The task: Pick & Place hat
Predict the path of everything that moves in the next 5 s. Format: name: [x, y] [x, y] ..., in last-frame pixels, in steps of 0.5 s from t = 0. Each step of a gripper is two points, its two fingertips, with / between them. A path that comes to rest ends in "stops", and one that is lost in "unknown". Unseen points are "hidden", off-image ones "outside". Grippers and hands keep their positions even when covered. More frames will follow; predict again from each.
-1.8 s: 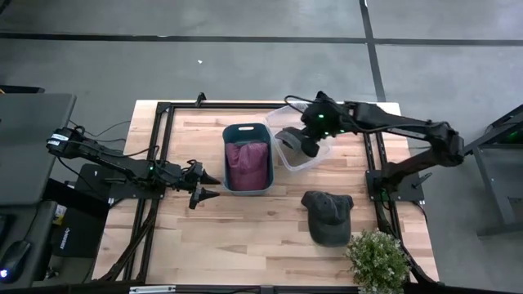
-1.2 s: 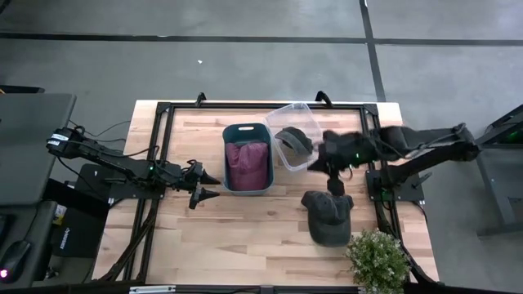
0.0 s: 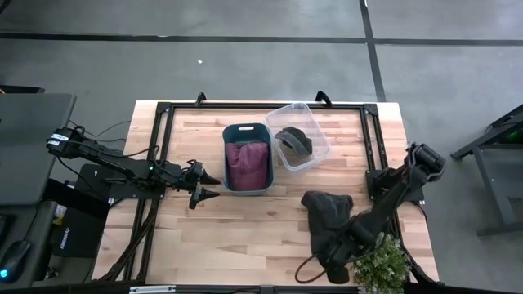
robot's right gripper: [323, 258]/[323, 258] [322, 265]/[322, 257] [321, 262]/[320, 251] [321, 266]/[320, 256] [305, 283]/[304, 272] [317, 254]/[316, 247] [330, 269]/[329, 254] [331, 264]/[330, 248] [330, 250]/[329, 236] [328, 246]/[328, 232] [326, 240]/[327, 234]

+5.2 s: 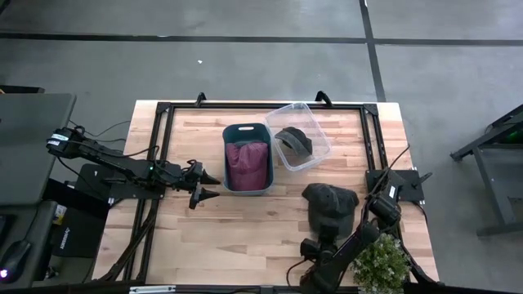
black baseball cap: [330, 212] [318, 217] [296, 227] [283, 224] [273, 216] [273, 178] [282, 132] [292, 115] [299, 135] [299, 139] [299, 144]
robot's right gripper: [327, 237]/[328, 236] [314, 242]/[314, 241] [293, 247]/[293, 247] [289, 245]/[289, 245] [286, 232]/[286, 232] [293, 194]/[293, 193] [312, 136]/[312, 136] [310, 111]/[311, 110] [309, 120]/[309, 120] [307, 129]/[308, 129] [300, 136]/[300, 136]

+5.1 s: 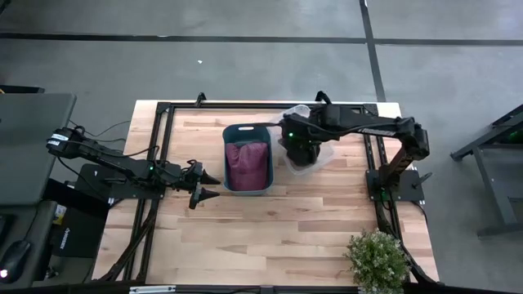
robot's right gripper: [302, 137]/[302, 137] [300, 140]/[300, 140] [298, 140]/[298, 140] [291, 148]/[291, 148] [286, 150]/[287, 149] [285, 154]/[290, 146] [284, 152]/[289, 143] [294, 145]/[294, 144] [291, 153]/[291, 153] [291, 154]/[291, 154] [291, 145]/[291, 145]

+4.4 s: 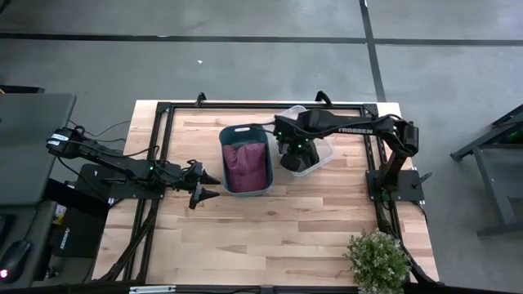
robot's left gripper: [220, 184]/[220, 195] [220, 184]/[220, 195] [220, 184]/[220, 195] [220, 184]/[220, 195] [220, 184]/[220, 195] [216, 179]/[215, 190] [213, 169]/[210, 179] [206, 154]/[203, 163] stops
robot's right gripper: [292, 154]/[292, 154] [290, 147]/[290, 147] [297, 138]/[297, 138] [314, 146]/[314, 146] [316, 157]/[316, 157] [313, 162]/[313, 162] [314, 164]/[314, 164] [320, 160]/[320, 160] stops

